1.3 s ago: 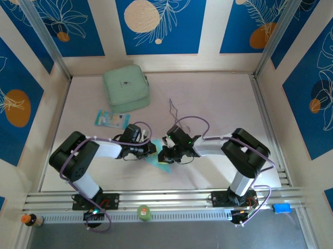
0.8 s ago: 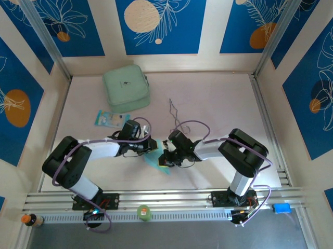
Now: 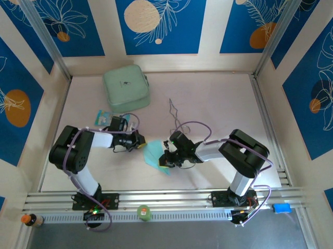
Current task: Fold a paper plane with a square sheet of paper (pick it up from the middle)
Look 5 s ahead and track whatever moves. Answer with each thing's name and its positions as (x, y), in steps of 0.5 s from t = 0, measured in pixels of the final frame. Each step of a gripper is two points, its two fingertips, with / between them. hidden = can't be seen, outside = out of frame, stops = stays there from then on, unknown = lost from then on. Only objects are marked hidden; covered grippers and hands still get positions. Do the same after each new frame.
robot's left gripper: (146, 143)/(146, 143) (141, 135)/(142, 134) (157, 150)/(158, 150) stops
robot's right gripper: (160, 165)/(160, 165) (160, 165)/(160, 165) (160, 165)/(160, 165) (161, 166)/(163, 166) (168, 165)/(170, 165) (171, 166)/(175, 167) stops

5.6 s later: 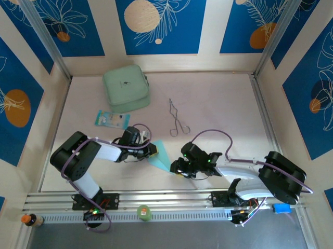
robot's right gripper: (172, 170)/(177, 172) (172, 170)/(177, 172) (170, 170)/(176, 172) (180, 171)/(185, 174) (180, 170)/(186, 173) (173, 171)/(179, 173) stops

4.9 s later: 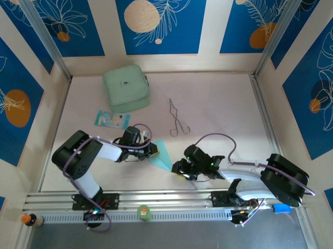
light blue folded paper: (161, 156) (161, 156) (161, 156) (164, 146) (173, 138) (162, 150) (159, 156) (158, 156) (157, 158) stops
robot's left gripper: (159, 152)/(159, 152) (158, 152)/(158, 152) (158, 152)/(158, 152) (150, 143)/(154, 141) (124, 143)/(131, 140) (108, 146)/(116, 142) (122, 147)/(126, 145) (133, 147)/(134, 146) (135, 150)/(136, 149) (144, 156)/(145, 156) (151, 159)/(151, 159)
robot's right gripper: (173, 171)/(178, 174) (169, 167)/(174, 169) (171, 165)/(172, 166) (172, 160)/(172, 160) (180, 149)/(180, 149) (163, 167)/(165, 165) (162, 160)/(164, 160) (162, 161)/(163, 161) (156, 165)/(156, 165) (159, 154)/(160, 155) (168, 159)/(174, 161)

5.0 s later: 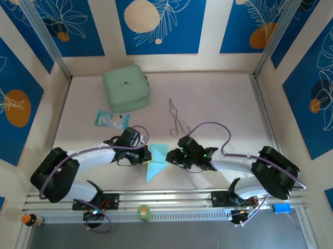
robot's right gripper: (168, 158)/(174, 161) (164, 160)/(170, 163) (163, 158)/(169, 161) (165, 153)/(171, 157) (168, 157)/(174, 161) (166, 156)/(171, 159) (166, 151)/(171, 155) (166, 152)/(171, 155) (165, 148)/(168, 150) stops

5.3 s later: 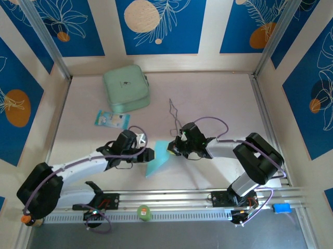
robot's left gripper: (150, 157)/(155, 156) (154, 165)/(161, 170) (153, 162)/(159, 168) (154, 163)/(157, 166) (154, 164)/(156, 165) (157, 166)/(157, 166) (160, 166)/(160, 166) (163, 168)/(164, 168) (164, 168)/(165, 168) (162, 169)/(162, 169) (155, 165)/(155, 165)
robot's right gripper: (168, 149)/(168, 149) (171, 151)/(171, 151) (170, 149)/(170, 149) (170, 149)/(170, 149) (170, 149)/(170, 149) (170, 144)/(174, 148) (177, 146)/(183, 150) (170, 154)/(174, 156) (170, 155)/(172, 156) (172, 151)/(176, 153) (170, 157)/(173, 158)

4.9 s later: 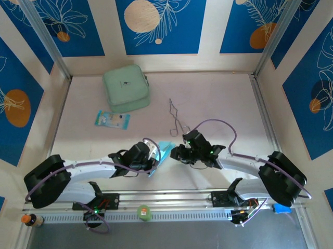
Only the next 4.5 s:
robot's left gripper: (157, 163)/(157, 163) (157, 166)/(157, 166) (162, 165)/(162, 165) (162, 165)/(162, 165) (162, 164)/(162, 164) (162, 165)/(162, 165) (162, 165)/(163, 165) (160, 169)/(160, 169) (159, 171)/(159, 171) (156, 173)/(158, 173)
robot's right gripper: (171, 155)/(175, 156) (166, 157)/(168, 157) (164, 154)/(165, 155) (165, 153)/(166, 153) (164, 152)/(165, 153) stops

